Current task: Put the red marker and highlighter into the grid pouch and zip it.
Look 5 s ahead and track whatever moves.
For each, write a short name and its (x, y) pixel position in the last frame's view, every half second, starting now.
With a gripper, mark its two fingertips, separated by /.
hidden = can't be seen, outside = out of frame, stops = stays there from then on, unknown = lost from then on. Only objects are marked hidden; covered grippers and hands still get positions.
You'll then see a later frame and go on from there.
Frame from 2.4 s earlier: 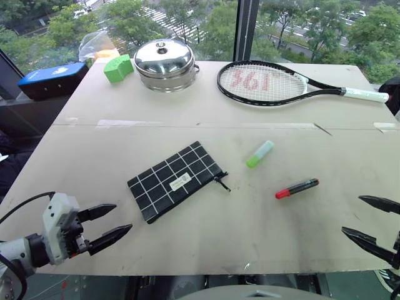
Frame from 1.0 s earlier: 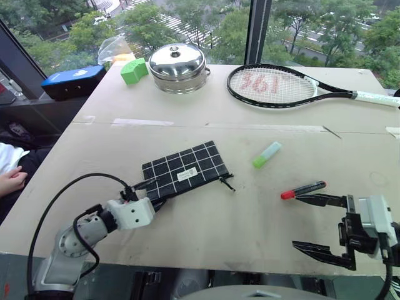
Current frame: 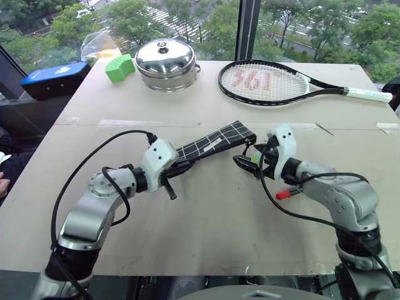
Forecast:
black grid pouch: (212, 143) (215, 143) (214, 143) (216, 142) (220, 141) (225, 139) (225, 141) (224, 142) (222, 147) (218, 140) (215, 136)
left gripper: (190, 160)/(195, 163) (193, 160)/(197, 162) (192, 160)/(196, 163) (194, 158)/(199, 161) (199, 156)/(203, 158) (204, 152)/(208, 154) (205, 154)/(209, 156) (206, 156)/(210, 157) (213, 155)/(216, 158) (204, 152)/(207, 153) (199, 149)/(203, 151)
right gripper: (253, 146)/(233, 157) (243, 145)/(236, 149) (246, 144)/(243, 147) (241, 147)/(239, 149) (228, 150)/(226, 153) (220, 150)/(217, 153) (231, 147)/(228, 150) (241, 144)/(239, 147) (231, 142)/(226, 155) (255, 146)/(243, 151) (265, 145)/(255, 149)

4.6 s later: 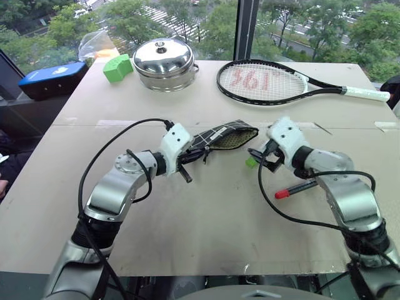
black grid pouch: (217, 138) (214, 136) (211, 134) (216, 136) (224, 139) (231, 141) (233, 142) (235, 144) stops
green highlighter: (260, 154) (265, 150) (269, 146) hidden hidden hidden hidden hidden hidden hidden hidden
red-capped marker: (297, 189) (297, 189) (297, 189) (297, 189) (297, 189) (297, 189) (297, 189) (280, 173) (264, 157) hidden hidden
left gripper: (201, 151)/(205, 152) (198, 149)/(202, 151) (196, 147)/(199, 149) (202, 147)/(206, 149) (212, 149)/(215, 151) (215, 148)/(219, 150) (212, 147)/(216, 149) (216, 150)/(220, 153) (219, 153)/(223, 156) stops
right gripper: (261, 147)/(248, 149) (266, 144)/(257, 149) (270, 141)/(266, 148) (267, 134)/(263, 141) (250, 133)/(246, 143) (257, 136)/(254, 156) (309, 175)/(309, 201) (289, 165)/(289, 181) (270, 154)/(269, 160) (260, 147)/(253, 159) (252, 144)/(238, 164)

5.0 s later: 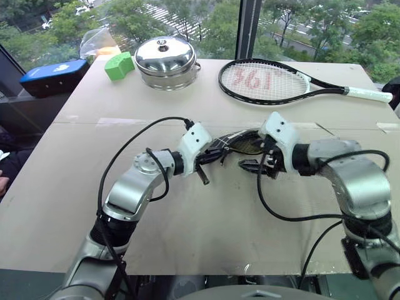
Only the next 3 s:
left gripper: (219, 150)/(223, 153) (220, 149)/(224, 151) (218, 149)/(222, 151) (218, 149)/(222, 151) (220, 149)/(225, 152) (218, 152)/(223, 159) (202, 153)/(212, 177)
right gripper: (252, 144)/(238, 164) (227, 149)/(215, 161) (222, 152)/(218, 156) (227, 150)/(225, 152) (250, 143)/(247, 145) (290, 146)/(286, 152) (312, 167)/(291, 182)

